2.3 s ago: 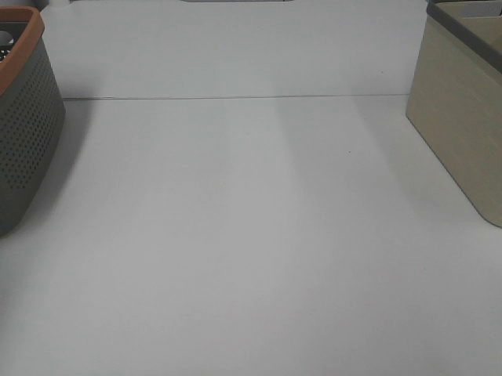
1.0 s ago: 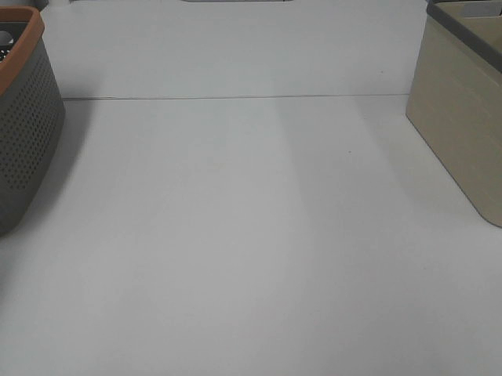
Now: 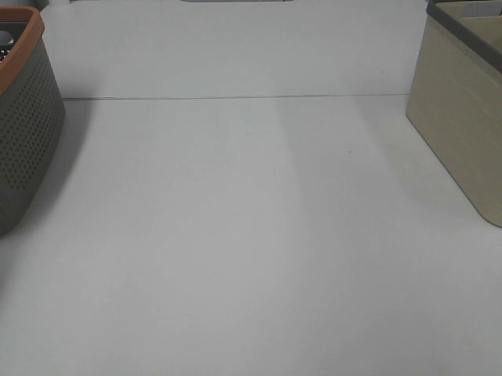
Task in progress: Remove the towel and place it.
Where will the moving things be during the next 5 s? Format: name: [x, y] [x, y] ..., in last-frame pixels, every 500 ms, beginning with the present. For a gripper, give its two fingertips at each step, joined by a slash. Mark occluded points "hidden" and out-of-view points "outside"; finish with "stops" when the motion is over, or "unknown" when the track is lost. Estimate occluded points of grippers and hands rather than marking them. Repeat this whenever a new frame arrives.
dark grey towel: hidden hidden hidden hidden hidden hidden hidden hidden [145, 45] [158, 70] [170, 84]

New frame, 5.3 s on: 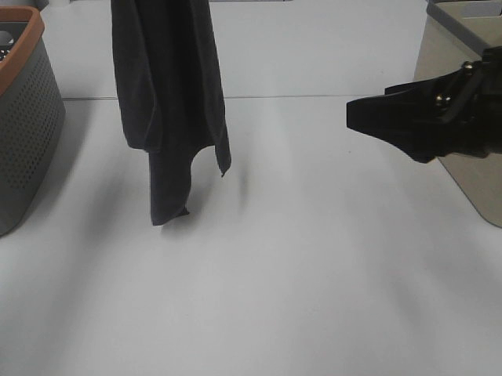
dark grey towel: [169, 89] [163, 84] [160, 86] [157, 88] [155, 89] [156, 91] [155, 90] [179, 91] [214, 101] [234, 92] [242, 81]
right gripper: [348, 120]/[348, 109] [242, 190]/[239, 168] [206, 181]/[211, 160] [174, 166]/[190, 147] [165, 161]/[184, 143] [171, 161]/[177, 153] [167, 173]/[170, 167] [233, 122]/[234, 115] [321, 90]/[322, 83] [378, 36]/[378, 30] outside

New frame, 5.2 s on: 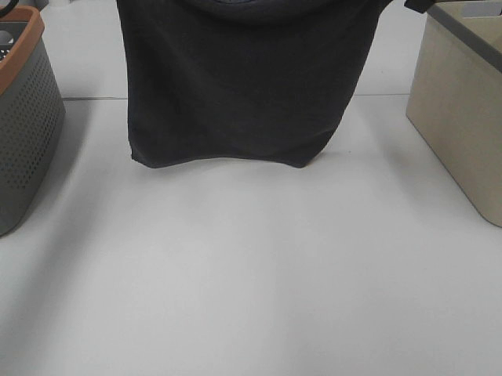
dark grey towel: [243, 77] [247, 74] [254, 74] [262, 74] [273, 121] [270, 151] [267, 174] [267, 177] [269, 179] stops
left gripper: outside outside outside [198, 20]/[197, 14] [198, 83]/[196, 76] [192, 148]/[192, 142] [182, 201]/[183, 195] [180, 213]/[181, 207] [174, 202]/[177, 195] [173, 94]/[175, 86] outside
right gripper: outside outside outside [362, 50]/[360, 45] [375, 134]/[372, 130] [363, 207]/[359, 202] [373, 247]/[370, 242] [374, 255]/[371, 249] [386, 254]/[372, 237] [383, 199]/[357, 185] outside

